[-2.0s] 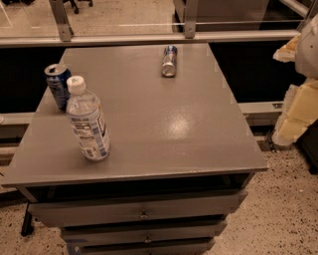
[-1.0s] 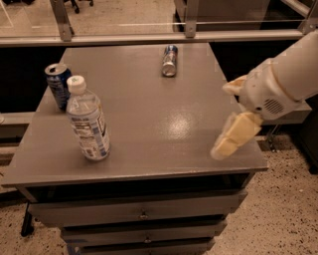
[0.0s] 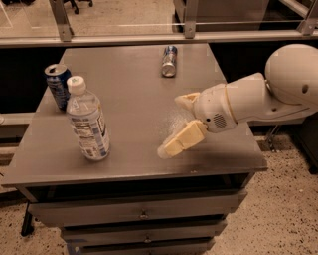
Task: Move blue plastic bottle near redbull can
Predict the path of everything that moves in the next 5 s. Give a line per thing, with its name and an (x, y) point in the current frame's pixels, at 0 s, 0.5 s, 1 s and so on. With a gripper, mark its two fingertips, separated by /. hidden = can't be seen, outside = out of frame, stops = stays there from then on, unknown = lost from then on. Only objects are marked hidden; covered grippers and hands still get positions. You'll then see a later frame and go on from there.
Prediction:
clear plastic water bottle: (88, 121) (88, 121) (88, 121) (88, 121) (88, 121) (87, 120) (88, 120) (112, 105) (135, 89) (155, 77) (182, 68)
robot gripper: (161, 153)/(175, 100) (152, 154)/(166, 101) (143, 155)/(158, 102) (110, 153)/(127, 98) (83, 150)/(102, 92) (74, 142)/(92, 104) (74, 137)/(91, 110) (98, 123)/(115, 96) (122, 109)/(138, 82) (142, 98)/(158, 71) (166, 89)/(184, 62)

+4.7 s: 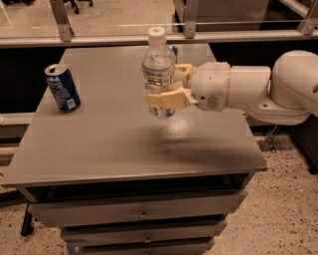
clear plastic water bottle: (160, 76) (196, 66) (237, 59) (255, 55) (257, 50) (238, 48) (220, 51) (206, 50) (198, 50) stops
robot gripper: (146, 96)/(162, 69) (179, 86)/(197, 60) (218, 77)/(237, 53) (236, 70)/(255, 50) (239, 62)/(258, 46) (222, 60)/(239, 46) (206, 61)/(222, 48) (192, 60)/(207, 47) (185, 59)/(200, 47) stops

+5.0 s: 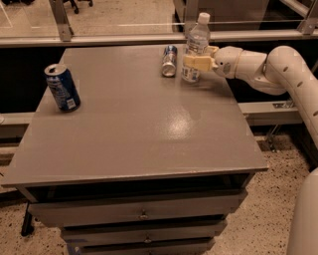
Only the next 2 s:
robot gripper: (183, 59)/(198, 48) (183, 61)/(198, 48) (182, 68)/(199, 46) (189, 73)/(210, 45) (202, 74)/(229, 45)

